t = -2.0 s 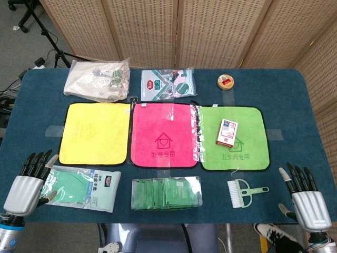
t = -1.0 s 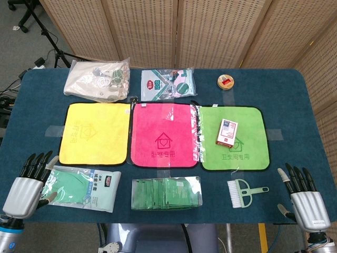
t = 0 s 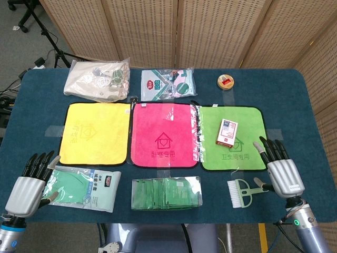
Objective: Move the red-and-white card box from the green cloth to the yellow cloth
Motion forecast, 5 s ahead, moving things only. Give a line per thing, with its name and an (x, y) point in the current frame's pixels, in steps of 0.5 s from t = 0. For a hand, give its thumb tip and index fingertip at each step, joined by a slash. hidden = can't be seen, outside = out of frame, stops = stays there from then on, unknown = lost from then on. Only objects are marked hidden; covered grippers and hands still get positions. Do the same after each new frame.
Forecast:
red-and-white card box: (227, 133) (227, 133) (227, 133) (227, 133) (227, 133) (227, 133) (222, 134) (214, 135) (209, 135) (200, 140) (190, 142)
left robot hand: (57, 192)/(60, 156) (60, 192)/(62, 157) (60, 193)/(63, 157) (61, 194)/(64, 158) (61, 194)/(66, 159) (62, 195)/(66, 159) (63, 196)/(68, 160) stops
right robot hand: (255, 179)/(254, 142) (254, 139)/(250, 116) (246, 135)/(244, 117) (243, 135)/(241, 120) (242, 138)/(240, 124) (236, 142)/(233, 128) (227, 144)/(223, 131) (219, 145)/(214, 132) (213, 146)/(208, 133) (203, 150)/(198, 137) (193, 153)/(188, 140)

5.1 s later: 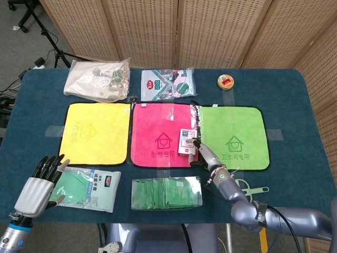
red-and-white card box: (187, 142) (178, 145) (167, 150) stops
left robot hand: (64, 196)/(69, 160) (64, 196)/(69, 160) (64, 196)/(68, 159) (64, 195)/(68, 159) (67, 197)/(73, 161) (72, 197)/(79, 162) (77, 194)/(86, 160) (92, 180)/(106, 152) (117, 159)/(136, 141) (151, 154)/(167, 136) (165, 157)/(180, 142)
right robot hand: (191, 154)/(186, 141) (181, 160)/(175, 146) (170, 164)/(164, 151) (184, 158)/(181, 141) (211, 157)/(205, 137) (246, 166)/(240, 145) (271, 177)/(268, 151) (275, 179)/(279, 148) (279, 176)/(285, 145) (286, 173)/(295, 141) (292, 171)/(304, 139)

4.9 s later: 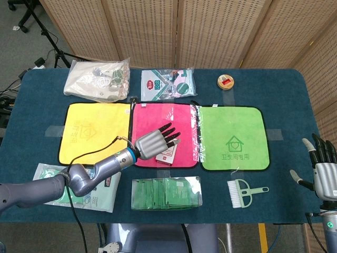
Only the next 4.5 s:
red-and-white card box: (167, 150) (167, 150) (166, 150) (160, 148) (140, 142) (115, 138) (95, 135) (91, 135) (95, 139) (95, 139)
left robot hand: (165, 157)/(180, 140) (165, 161)/(182, 150) (160, 162)/(176, 154) (153, 160)/(170, 152) (134, 154)/(148, 146) (108, 149)/(121, 139) (85, 146)/(96, 134) (74, 145)/(86, 124) (70, 157)/(75, 127) (62, 171)/(59, 140)
right robot hand: (291, 171)/(303, 139) (295, 170)/(309, 138) (293, 170)/(306, 139) (293, 170)/(306, 139) (293, 171)/(305, 139) (291, 171)/(304, 140) (288, 173)/(300, 142) (285, 176)/(296, 144) (283, 178)/(293, 147) (282, 180)/(290, 149)

